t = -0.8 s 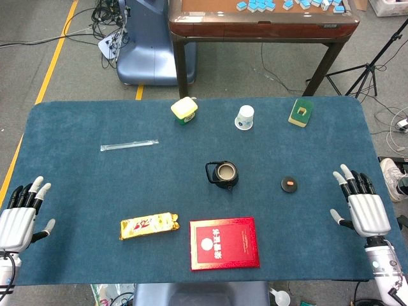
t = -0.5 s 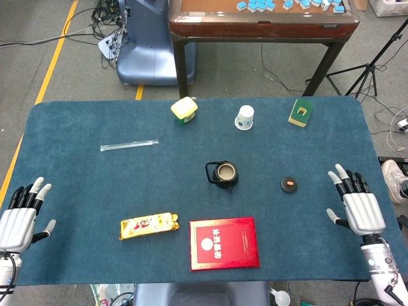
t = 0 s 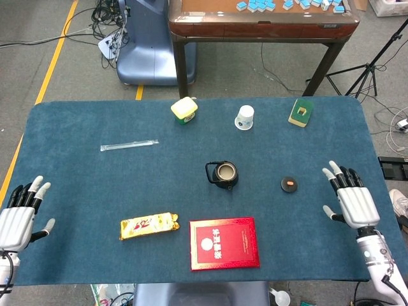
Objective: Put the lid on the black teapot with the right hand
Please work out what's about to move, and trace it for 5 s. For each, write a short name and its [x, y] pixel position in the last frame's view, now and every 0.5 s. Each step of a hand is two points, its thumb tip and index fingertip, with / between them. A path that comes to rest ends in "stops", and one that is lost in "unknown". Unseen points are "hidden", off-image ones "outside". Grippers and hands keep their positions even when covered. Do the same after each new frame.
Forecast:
round black teapot lid with orange knob: [289, 185] [289, 185] [289, 185] [289, 185] [289, 185] [289, 185] [289, 185] [289, 185] [289, 187] [288, 184] [275, 177]
left robot hand: [53, 220]/[49, 184] [51, 220]/[47, 184] [50, 219]/[45, 183] [49, 217]/[44, 182] [47, 217]/[43, 182] [45, 217]/[41, 182] [44, 217]/[39, 182] [43, 216]/[38, 182] [43, 216]/[37, 182] [42, 215]/[36, 181] [38, 214]/[32, 180]
right robot hand: [324, 207]/[324, 170] [317, 201]/[313, 170] [311, 198]/[306, 169] [305, 196]/[300, 168] [298, 196]/[293, 169] [293, 196]/[288, 170] [292, 198]/[287, 173] [290, 196]/[285, 174] [289, 196]/[285, 177] [289, 194]/[284, 174] [276, 187]/[270, 166]

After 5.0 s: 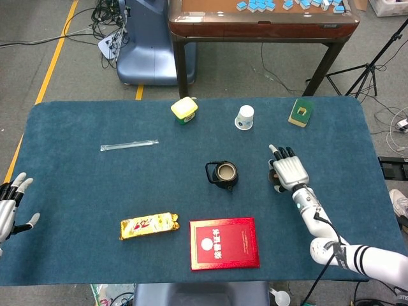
round black teapot lid with orange knob: [275, 177] [261, 172] [247, 168] [236, 168] [228, 170] stops
left robot hand: [38, 214]/[32, 180] [36, 215]/[29, 179] [34, 215]/[27, 180] [31, 216]/[23, 181] [27, 217]/[20, 182] [26, 218]/[17, 182] [25, 218]/[16, 183] [24, 217]/[15, 183] [25, 216]/[16, 181] [36, 215]/[30, 179] [53, 213]/[50, 177]
right robot hand: [276, 187]/[270, 166] [262, 183]/[255, 162] [248, 179]/[240, 158] [237, 178]/[229, 158] [230, 179]/[222, 159] [230, 180]/[221, 160] [229, 180]/[220, 159] [230, 179]/[220, 156] [237, 177]/[228, 151] [279, 180]/[274, 150] [327, 197]/[326, 165]

